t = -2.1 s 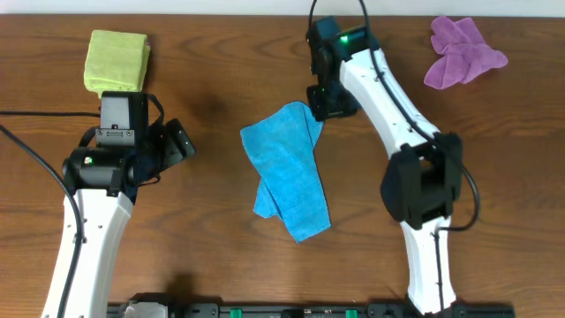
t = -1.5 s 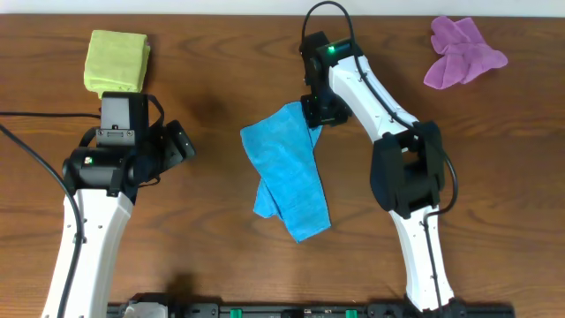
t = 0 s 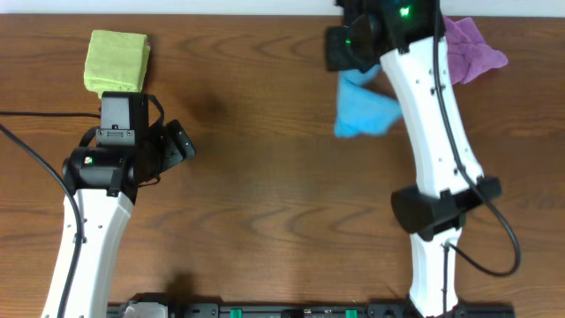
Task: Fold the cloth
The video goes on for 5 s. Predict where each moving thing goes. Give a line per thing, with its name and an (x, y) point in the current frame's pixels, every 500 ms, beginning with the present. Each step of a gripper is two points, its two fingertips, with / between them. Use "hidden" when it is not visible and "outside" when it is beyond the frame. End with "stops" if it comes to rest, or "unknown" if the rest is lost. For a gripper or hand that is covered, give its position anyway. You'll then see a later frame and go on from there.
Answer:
blue cloth: (366, 102) (311, 124) (302, 96) (323, 88) (349, 88) (269, 124) (294, 148) stops
robot's left gripper: (143, 162)/(184, 141) (143, 163)/(184, 142) (143, 163)/(184, 142) (143, 166)/(184, 145) (140, 163)/(181, 142) (139, 163)/(180, 142) (139, 164)/(181, 143) (117, 167)/(155, 141) stops
robot's right gripper: (332, 56)/(332, 56) (319, 67)/(319, 67) (308, 48)/(308, 48) (379, 32)/(379, 32) (293, 61)/(293, 61) (342, 57)/(372, 58) (338, 94)/(372, 90) (302, 156)/(320, 146) (275, 185)/(288, 172) (277, 184)/(288, 173) (285, 177)/(285, 177)

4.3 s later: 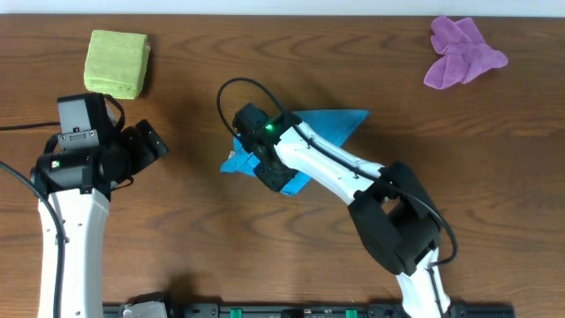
blue cloth: (294, 148) (294, 148) (292, 145) (286, 138) (287, 133) (288, 127) (289, 125) (289, 125) (289, 125) (289, 125) (286, 132)
robot's left gripper: (119, 167)/(157, 141) (119, 167)/(157, 141) (119, 166)/(157, 140) (145, 180)/(179, 157) (170, 182)/(206, 164) (185, 166)/(220, 155) (213, 158)/(228, 157) (218, 147)/(219, 147) (222, 147)/(222, 147) (227, 158)/(228, 158) (224, 163)/(224, 163)
robot's right gripper: (276, 183)/(288, 171) (281, 181)/(286, 176) (286, 150)/(286, 150) (292, 78)/(292, 78) (258, 62)/(298, 46) (304, 131)/(304, 131) (305, 152)/(305, 152) (312, 166)/(312, 166) stops

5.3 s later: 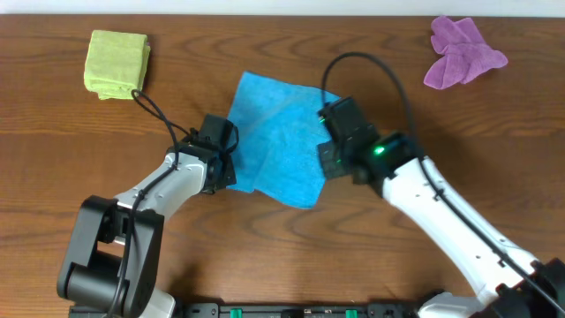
blue cloth: (283, 138) (278, 148) (278, 153) (277, 155) (277, 155) (277, 155) (277, 155) (277, 155) (277, 155) (278, 154) (279, 148)
robot's left gripper: (215, 182)/(215, 182) (221, 202)/(222, 202) (227, 207)/(228, 207) (202, 199)/(224, 193) (188, 219)/(212, 207) (199, 221)/(224, 209) (211, 212)/(233, 200) (217, 210)/(232, 202) (221, 215)/(229, 210) (223, 219)/(224, 219) (221, 178)/(222, 178)
robot's right gripper: (338, 152)/(338, 152) (362, 144)/(362, 144) (366, 148)/(366, 148) (356, 169)/(366, 168) (333, 208)/(347, 208) (330, 213)/(345, 216) (330, 212)/(346, 217) (324, 207)/(337, 212) (329, 207)/(334, 209) (333, 216)/(333, 216) (332, 182)/(332, 182)

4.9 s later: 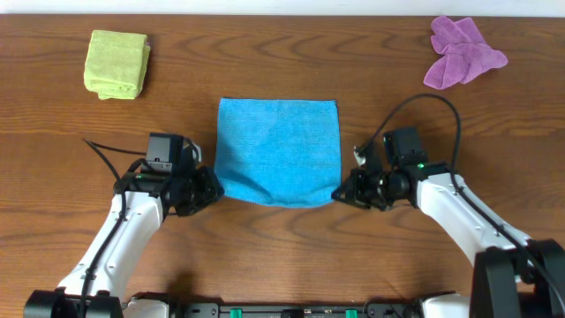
blue cloth: (279, 152) (278, 136) (275, 111) (278, 107) (279, 110) (279, 110) (279, 110) (280, 113) (281, 127) (282, 144) (282, 149)
robot's left gripper: (221, 190)/(222, 190) (222, 148)/(222, 148) (214, 84)/(214, 84) (220, 99)/(220, 98) (205, 119)/(233, 108) (218, 100)/(219, 100) (222, 87)/(223, 87) (230, 107)/(231, 107) (226, 132)/(227, 132) (226, 147)/(227, 147) (226, 153)/(227, 153)
robot's right gripper: (333, 195)/(333, 195) (326, 148)/(326, 148) (332, 82)/(332, 82) (337, 97)/(337, 97) (331, 99)/(350, 111) (339, 95)/(339, 95) (332, 88)/(332, 88) (331, 112)/(331, 112) (336, 137)/(336, 137) (337, 146)/(337, 146) (350, 132)/(350, 132)

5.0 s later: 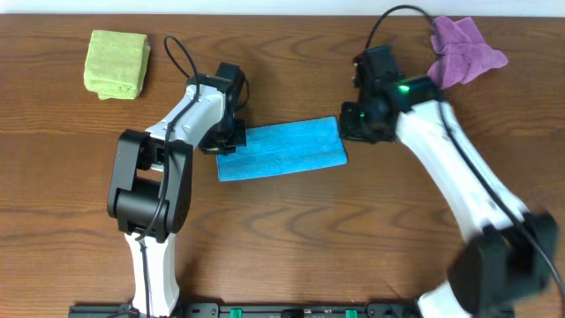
blue cloth: (282, 149) (284, 152) (288, 154) (291, 156) (293, 155) (302, 155) (313, 161) (306, 165) (302, 167) stops
robot's left gripper: (226, 154)/(227, 154) (231, 159)/(232, 159) (235, 165)/(235, 165) (236, 166)/(237, 166) (236, 165)/(237, 166) (229, 132)/(230, 132) (179, 150)/(180, 150) (170, 179)/(171, 179) (169, 178)/(172, 178) (181, 169)/(191, 168) (235, 167)/(270, 164)
robot's right gripper: (352, 131)/(352, 131) (394, 123)/(394, 123) (359, 144)/(378, 148) (337, 139)/(356, 143) (332, 144)/(338, 145) (360, 133)/(360, 133) (323, 138)/(323, 138) (312, 153)/(312, 153) (267, 176)/(292, 167) (291, 160)/(291, 160) (332, 135)/(332, 135)

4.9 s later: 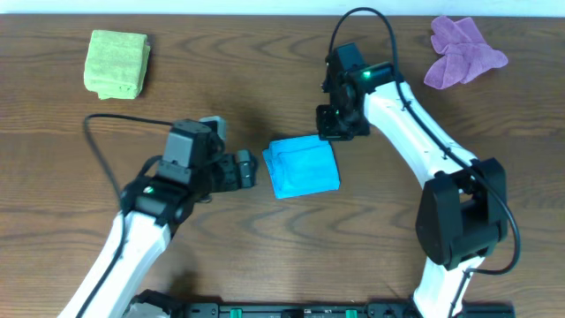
blue cloth: (302, 167) (302, 167) (302, 167) (298, 171) (264, 95) (152, 40) (94, 46) (106, 38) (107, 37) (108, 41) (108, 47)
robot's left gripper: (220, 165)/(258, 162) (255, 179)/(285, 173) (266, 181)/(292, 172) (274, 183)/(294, 174) (279, 139)/(280, 139) (125, 47)/(125, 47) (92, 48)/(93, 47) (102, 34)/(102, 34) (103, 33)/(104, 33) (112, 46)/(112, 46) (112, 62)/(119, 54)
robot's right gripper: (329, 136)/(329, 136) (339, 154)/(339, 154) (335, 149)/(335, 149) (317, 155)/(317, 155) (347, 148)/(347, 148) (356, 131)/(356, 131) (355, 137)/(355, 137) (347, 140)/(347, 140) (347, 141)/(347, 141) (346, 137)/(346, 137) (344, 136)/(344, 136)

